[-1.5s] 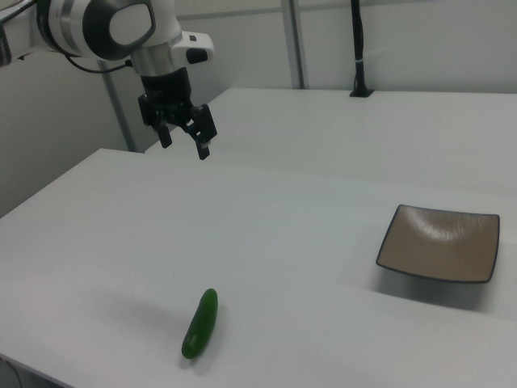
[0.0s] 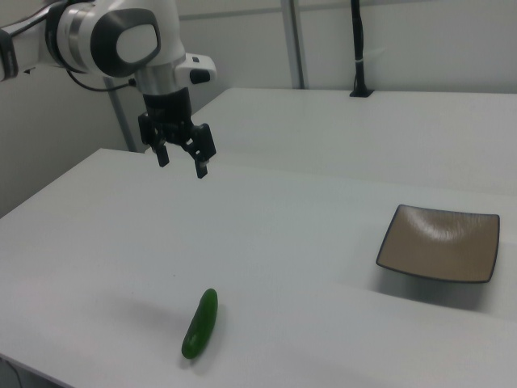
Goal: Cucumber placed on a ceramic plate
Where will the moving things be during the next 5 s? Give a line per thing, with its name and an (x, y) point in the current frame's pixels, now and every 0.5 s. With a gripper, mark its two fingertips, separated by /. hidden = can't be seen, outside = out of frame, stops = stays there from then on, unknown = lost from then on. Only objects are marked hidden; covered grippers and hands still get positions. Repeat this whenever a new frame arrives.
green cucumber: (201, 324) (201, 324) (201, 324) (201, 324) (201, 324) (201, 324) (201, 324) (202, 323) (204, 316) (203, 281) (199, 224)
gripper: (202, 177)/(167, 167) (183, 200)/(144, 193) (174, 239)/(134, 233) (172, 275)/(129, 273) (200, 296)/(158, 297) (225, 305)/(184, 307) (230, 319)/(189, 320) (225, 330)/(194, 331) (219, 331)/(201, 332) (215, 291)/(196, 291) (211, 230)/(192, 229)

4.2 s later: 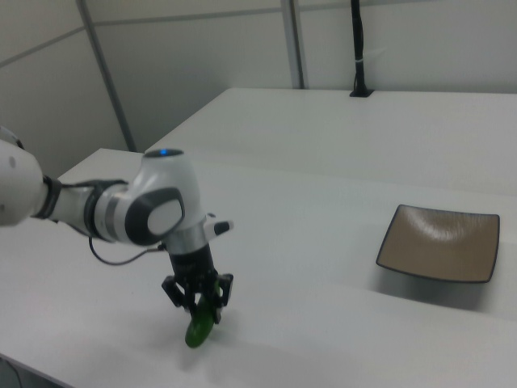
green cucumber: (205, 313) (201, 255) (216, 213) (271, 204) (326, 202) (381, 204) (421, 210) (437, 225) (449, 238) (445, 238) (440, 238)
gripper: (219, 322)/(200, 323) (212, 258)/(192, 257) (218, 223)/(198, 221) (273, 215)/(252, 214) (361, 200)/(341, 200) (411, 203)/(392, 203) (444, 216)/(425, 217) (452, 225)/(430, 225) (462, 215)/(421, 216) (441, 166)/(399, 170) (345, 142)/(304, 137)

